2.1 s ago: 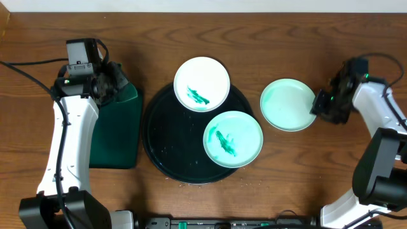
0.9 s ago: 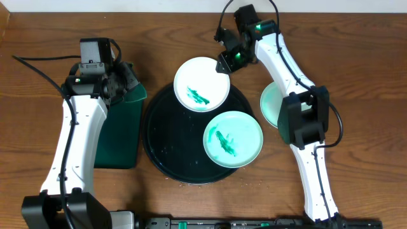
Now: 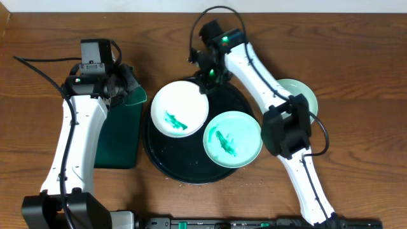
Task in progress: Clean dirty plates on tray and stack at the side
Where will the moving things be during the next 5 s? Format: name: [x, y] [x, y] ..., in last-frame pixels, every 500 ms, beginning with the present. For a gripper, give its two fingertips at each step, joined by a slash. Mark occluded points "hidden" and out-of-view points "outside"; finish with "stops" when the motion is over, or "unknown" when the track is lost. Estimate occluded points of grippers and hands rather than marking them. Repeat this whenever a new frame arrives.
white plate: [179, 109] [182, 116] [180, 117] [178, 118] [178, 115] [179, 111] [180, 109] stops
mint green plate: [233, 139] [233, 139] [233, 139] [233, 139] [230, 142] [226, 145] [224, 147] stops
green sponge: [134, 93] [134, 95] [136, 100] [139, 105] [149, 106] [162, 107] [171, 116] [175, 116] [178, 115] [181, 111] [168, 108]
robot's left gripper: [127, 83]/[128, 82] [128, 86]/[129, 85] [132, 88]/[133, 87] [133, 96]/[135, 95] [143, 97]/[144, 96] [159, 98]/[160, 97] [165, 111]/[166, 111] [182, 107]/[184, 107] [165, 108]/[166, 108] [197, 104]/[198, 104] [163, 97]/[164, 97]
robot's right gripper: [202, 92]/[202, 92] [200, 100]/[210, 94] [200, 99]/[205, 95] [199, 105]/[200, 104] [201, 104]/[201, 104] [205, 103]/[205, 103] stops

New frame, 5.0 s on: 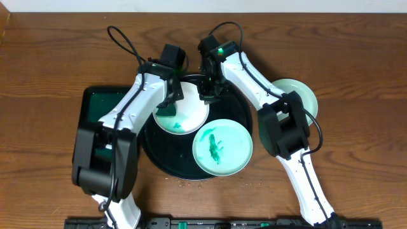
white plate: [181, 108] [181, 108] [181, 108] [181, 108] [181, 109] [181, 108] [181, 109] [181, 107] [181, 107] [196, 90] [203, 67]
green sponge: [167, 107] [186, 115] [170, 111] [184, 120] [174, 119] [185, 116] [175, 120] [190, 111] [161, 96] [125, 91] [121, 91]
robot's left gripper: [163, 98]/[164, 97] [187, 106]/[188, 106] [164, 101]/[166, 100] [189, 111]/[190, 111] [167, 114]/[169, 114] [183, 104]/[184, 104] [171, 116]/[172, 116] [188, 102]/[190, 102] [155, 88]/[156, 87] [113, 81]/[114, 81] [112, 82]/[114, 81]
robot's right gripper: [208, 102]/[208, 102] [208, 102]/[208, 102] [207, 102]/[207, 102] [207, 102]/[207, 102] [207, 102]/[207, 102] [208, 102]/[208, 102] [207, 102]/[207, 102] [208, 102]/[208, 102] [208, 102]/[208, 102] [219, 77]/[219, 77] [214, 66]/[214, 66]

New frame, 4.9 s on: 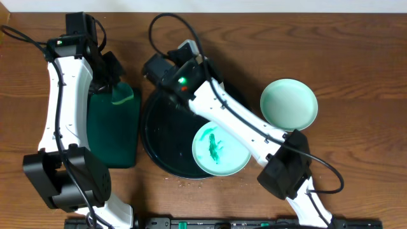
white plate: [202, 69] [207, 62] [201, 80] [264, 85] [295, 95] [286, 104] stops
mint green plate: [222, 148] [222, 148] [222, 148] [222, 148] [222, 148] [222, 148] [221, 148] [219, 149] [203, 115] [196, 125] [197, 125]
green sponge: [121, 91] [121, 91] [130, 93] [138, 90] [142, 88] stops
robot's left gripper: [112, 82]/[114, 81] [112, 82]/[114, 81] [123, 83]/[125, 82] [136, 78]/[137, 78] stops
robot's right gripper: [216, 69]/[216, 69] [220, 55]/[220, 55] [227, 63]/[227, 63] [332, 72]/[332, 72] [317, 101]/[317, 101] [311, 108]/[320, 111] [231, 115]/[241, 110] [240, 132]/[242, 131] [224, 98]/[224, 98] [215, 112]/[224, 107] [222, 118]/[226, 117]

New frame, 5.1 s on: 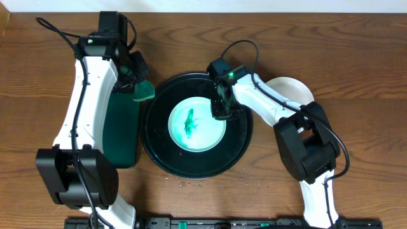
mint green plate: [197, 125] [197, 122] [197, 120] [197, 120] [196, 120] [195, 119] [195, 118] [194, 118] stops
green sponge: [142, 88] [154, 94] [178, 116] [192, 120] [185, 123] [181, 124] [180, 123] [179, 123] [182, 124] [189, 123] [188, 126]
robot's left gripper: [137, 78]/[138, 78] [149, 82]/[151, 81] [179, 107]/[180, 107] [188, 115]/[190, 115] [182, 116]/[184, 115] [191, 123]/[193, 123] [188, 114]/[189, 114] [168, 119]/[169, 119] [190, 115]/[191, 115] [170, 112]/[172, 112] [197, 119]/[198, 119]
robot's right gripper: [221, 118]/[224, 118] [223, 114]/[223, 114] [223, 112]/[223, 112] [222, 112]/[222, 112] [222, 112]/[222, 112] stops

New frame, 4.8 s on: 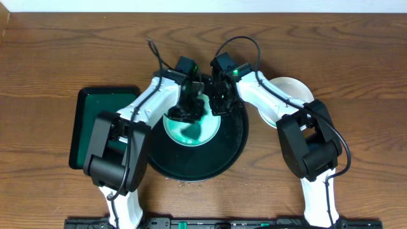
mint green plate: [191, 119] [191, 116] [191, 116] [192, 117] [201, 114] [217, 95] [226, 94] [235, 94] [269, 99] [288, 103] [287, 102]
green sponge: [190, 128] [183, 122] [180, 121] [173, 116] [157, 100] [153, 99] [153, 96] [153, 93] [153, 93] [135, 97] [117, 116]
robot's left gripper: [196, 121]/[197, 121] [178, 113]/[179, 113] [189, 113]/[190, 113] [168, 109]/[169, 109] [147, 89]/[149, 89] [148, 88]/[150, 87] [145, 80]/[146, 80] [145, 80]/[147, 80] [145, 83]/[146, 82] [140, 85]/[142, 84] [106, 108]/[108, 107]
robot's right gripper: [218, 112]/[218, 112] [218, 112]/[218, 112] [218, 112]/[218, 112] [218, 112]/[218, 112] [230, 99]/[230, 99] [235, 80]/[235, 80] [229, 79]/[229, 79] [248, 90]/[248, 90] [316, 92]/[316, 92] [294, 88]/[315, 93] [262, 81]/[292, 80]

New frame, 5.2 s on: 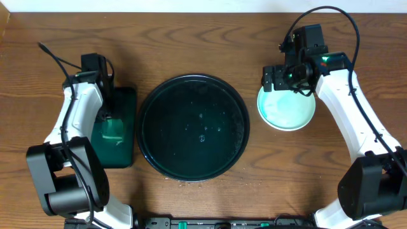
robot's left gripper: [100, 115]/[118, 114] [91, 116]/[113, 116] [90, 116]/[113, 116] [90, 116]/[113, 116] [90, 116]/[113, 116] [90, 116]/[113, 116] [90, 116]/[113, 116] [96, 118]/[118, 117] [90, 94]/[114, 91] [102, 114]/[127, 110] [106, 132]/[131, 128]
robot's right gripper: [263, 82]/[293, 81] [267, 73]/[299, 71] [307, 70]/[353, 65] [306, 96]/[349, 87] [292, 130]/[329, 122] [290, 134]/[326, 125] stops

